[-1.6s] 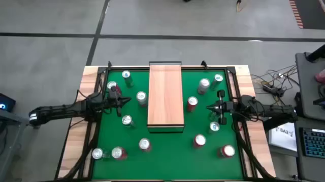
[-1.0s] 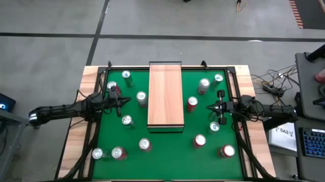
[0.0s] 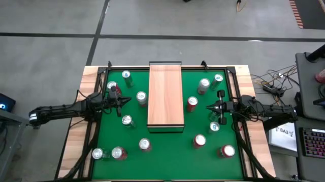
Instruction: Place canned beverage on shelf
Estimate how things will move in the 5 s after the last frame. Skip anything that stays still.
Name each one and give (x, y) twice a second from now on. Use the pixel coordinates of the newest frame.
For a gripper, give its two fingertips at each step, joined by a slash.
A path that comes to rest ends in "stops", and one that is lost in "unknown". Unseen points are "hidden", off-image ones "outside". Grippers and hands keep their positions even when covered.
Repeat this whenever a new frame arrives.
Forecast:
robot's left gripper: (131, 99)/(131, 99) (131, 99)/(131, 99) (131, 98)/(131, 99) (130, 94)/(130, 94) (129, 94)/(129, 94) (130, 94)/(130, 94) (133, 99)/(133, 99) (139, 99)/(139, 99) (140, 98)/(140, 98) (139, 99)/(139, 101) (138, 89)/(140, 100)
robot's right gripper: (204, 109)/(204, 109) (204, 109)/(204, 109) (204, 109)/(204, 109) (204, 105)/(204, 105) (207, 101)/(207, 101) (207, 102)/(206, 102) (204, 102)/(204, 102) (203, 99)/(203, 99) (200, 93)/(200, 93) stops

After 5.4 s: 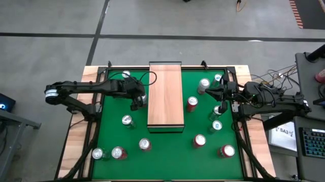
silver and pink can: (142, 99) (142, 99) (142, 99) (141, 98) (145, 96) (151, 93) (156, 92) (158, 97) (161, 102) stops
robot's left gripper: (140, 90)/(142, 101) (141, 91)/(143, 102) (141, 93)/(142, 101) (138, 91)/(139, 100) (136, 83)/(137, 93) (143, 78)/(144, 89) (155, 82)/(153, 93) (162, 94)/(157, 105) (161, 90)/(160, 101) stops

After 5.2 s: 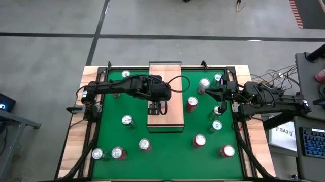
robot's left gripper: (161, 91)/(160, 102) (160, 91)/(160, 102) (160, 91)/(160, 103) (160, 90)/(160, 103) (160, 89)/(160, 103) (155, 93)/(156, 106) (149, 109)/(149, 119) (145, 111)/(145, 117) (147, 112)/(148, 114) (147, 113)/(147, 113) (142, 109)/(142, 109)
robot's right gripper: (200, 93)/(200, 93) (200, 93)/(200, 93) (200, 93)/(200, 93) (200, 93)/(200, 93) (200, 93)/(200, 93) (200, 93)/(200, 93) (195, 96)/(195, 96) (183, 93)/(183, 93) (172, 96)/(172, 96) (168, 106)/(168, 106) (165, 108)/(165, 108)

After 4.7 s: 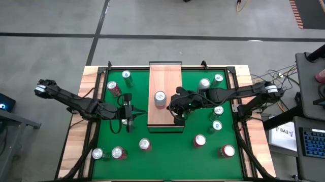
silver and pink can: (160, 100) (160, 100) (160, 100) (160, 99) (160, 97) (160, 93) (159, 90) (159, 87) (159, 86) (159, 84) (159, 83)
robot's left gripper: (146, 112)/(146, 112) (139, 107)/(139, 107) (136, 106)/(136, 106) stops
robot's right gripper: (167, 109)/(167, 108) (165, 107)/(165, 107) (163, 107)/(163, 107) (160, 107)/(160, 107) (160, 105)/(160, 105) (158, 100)/(159, 100) (157, 95)/(157, 95) (155, 92)/(155, 92) (160, 94)/(160, 93) (160, 90)/(160, 90) (159, 88)/(159, 87)

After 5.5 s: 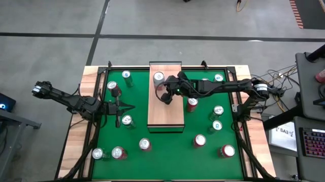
silver and pink can: (159, 81) (159, 80) (158, 79) (157, 77) (156, 76) (156, 75) (156, 74) (156, 72) stops
robot's right gripper: (164, 85)/(164, 85) (164, 84)/(164, 84) (161, 85)/(161, 85) (157, 86)/(157, 85) (157, 84)/(157, 84) (157, 82)/(157, 82) (158, 80)/(158, 80) (159, 79)/(159, 79) (154, 78)/(154, 78) (153, 66)/(153, 66) (159, 64)/(159, 64)

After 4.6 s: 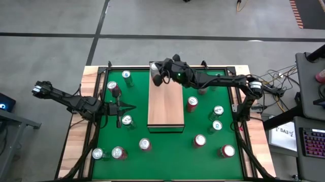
robot's left gripper: (136, 107)/(136, 107) (136, 107)/(136, 107) (136, 107)/(136, 107) (136, 107)/(136, 107) (136, 107)/(136, 107) (138, 109)/(138, 109) (143, 111)/(143, 111) (146, 111)/(146, 111) (148, 98)/(148, 98) (154, 88)/(154, 88) (155, 85)/(155, 85)
robot's right gripper: (155, 64)/(155, 64) (159, 65)/(159, 65) (159, 66)/(159, 66) (158, 68)/(158, 67) (159, 73)/(159, 73) (168, 89)/(168, 89) (174, 98)/(174, 98) (174, 105)/(174, 105) (171, 99)/(171, 99) (163, 86)/(163, 86) (163, 80)/(163, 80)

